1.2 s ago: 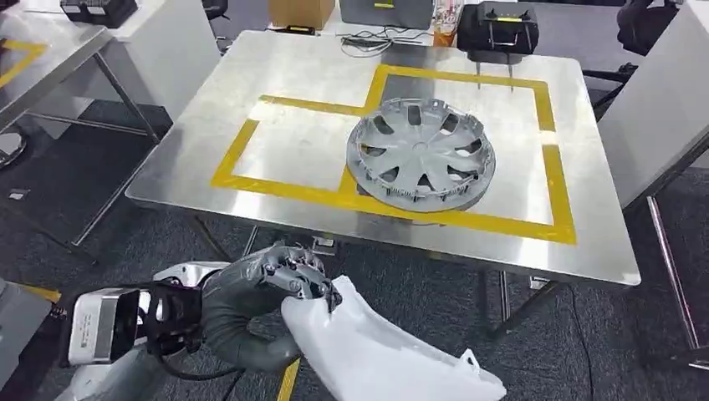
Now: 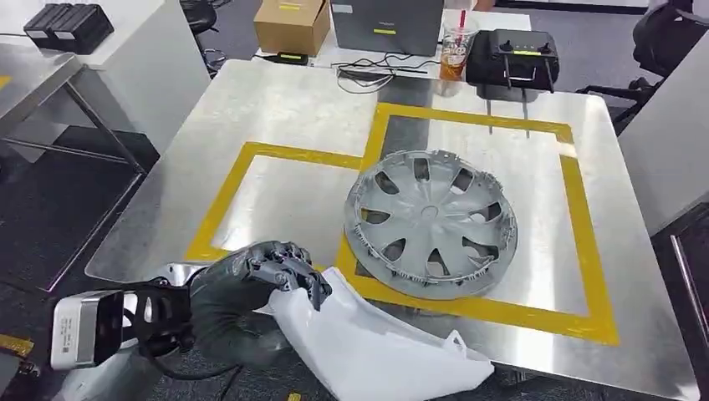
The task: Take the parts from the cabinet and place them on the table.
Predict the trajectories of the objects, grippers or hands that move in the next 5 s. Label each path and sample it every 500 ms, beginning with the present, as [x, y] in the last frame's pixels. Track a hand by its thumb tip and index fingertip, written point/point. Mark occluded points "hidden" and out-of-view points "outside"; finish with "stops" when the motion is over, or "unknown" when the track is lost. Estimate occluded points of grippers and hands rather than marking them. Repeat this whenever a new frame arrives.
white plastic fairing panel: [374, 346] [374, 344] [376, 342] [383, 337] [374, 252] [331, 190] [287, 209] [275, 221] [274, 216] [273, 210] [273, 198]
left five-fingered robot hand: [290, 340]/[318, 306] [285, 344]/[314, 317] [283, 346]/[312, 324] [290, 343]/[315, 316] [319, 267]/[327, 233] [309, 206]/[310, 175] [275, 224]/[282, 195] [239, 240]/[255, 195] [147, 264]/[179, 182] [55, 289]/[103, 170] [0, 313]/[54, 171]

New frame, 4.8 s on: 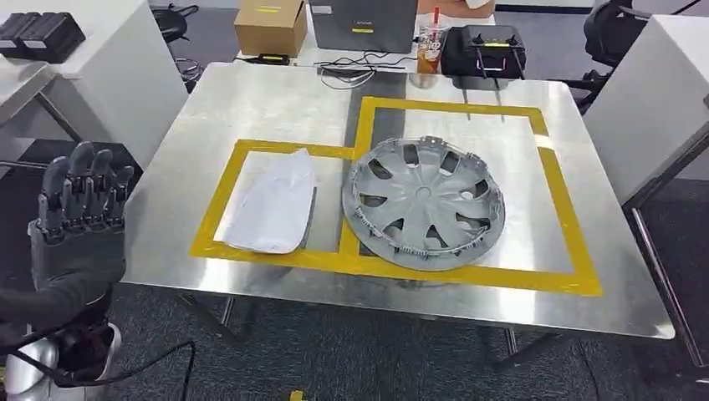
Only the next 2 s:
white plastic fairing panel: [273, 206] [274, 186] [278, 161] [281, 135] [277, 106]
left five-fingered robot hand: [0, 304]/[58, 163] [0, 328]/[48, 183] [0, 326]/[62, 200] [13, 304]/[82, 215] [73, 399]/[114, 353]

